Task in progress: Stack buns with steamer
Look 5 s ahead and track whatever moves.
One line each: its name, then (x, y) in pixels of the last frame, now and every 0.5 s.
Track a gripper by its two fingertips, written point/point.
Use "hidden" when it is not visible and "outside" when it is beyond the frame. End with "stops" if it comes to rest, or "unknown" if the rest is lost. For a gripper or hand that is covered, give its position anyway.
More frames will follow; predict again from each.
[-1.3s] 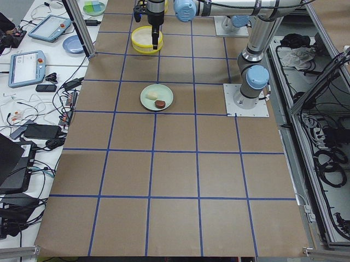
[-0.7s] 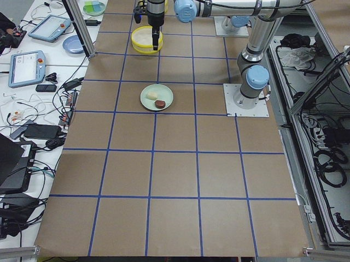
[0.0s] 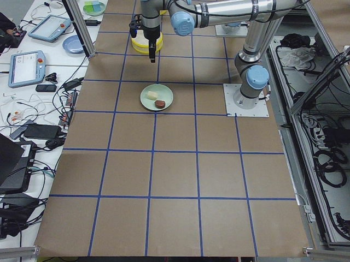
pale white bun: (151, 96) (151, 96) (151, 96) (151, 96) (151, 94) (145, 69) (142, 46) hidden hidden hidden hidden
robot's left gripper: (153, 63)/(154, 52) (145, 84)/(146, 72) (144, 95)/(146, 82) (147, 98)/(149, 87) (147, 95)/(148, 93) (139, 72)/(139, 71) (134, 44)/(134, 43) (141, 37)/(141, 36) (146, 40)/(145, 39) (146, 43)/(143, 36) (142, 41)/(137, 29)

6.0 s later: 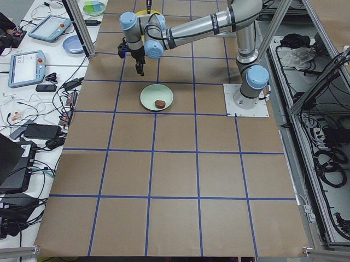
brown bun: (160, 104) (160, 104) (160, 104) (160, 104) (158, 101) (154, 91) (146, 66) hidden hidden hidden hidden
yellow steamer tier: (149, 21) (148, 26) (147, 30) stops
robot's left gripper: (143, 76)/(144, 64) (154, 98)/(158, 87) (156, 104)/(161, 93) (155, 108)/(161, 97) (157, 107)/(160, 102) (151, 95)/(151, 93) (142, 70)/(142, 69) (138, 44)/(137, 43) (141, 32)/(141, 30) (146, 35)/(145, 32) (147, 36)/(141, 23)
robot's right gripper: (149, 15)/(150, 14) (149, 19)/(149, 18) (149, 21)/(149, 21) (148, 22)/(148, 21) (148, 22)/(148, 22) (148, 23)/(148, 21) (146, 15)/(147, 8) outside outside stops

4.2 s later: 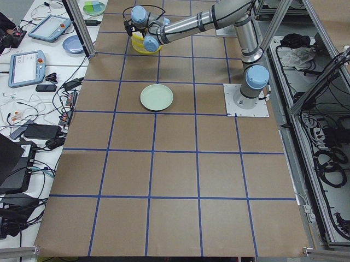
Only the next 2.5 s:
robot's left gripper: (143, 32)/(142, 31) (147, 36)/(144, 29) (146, 35)/(140, 22) (140, 46)/(139, 33) (146, 56)/(147, 44) (157, 50)/(158, 40)

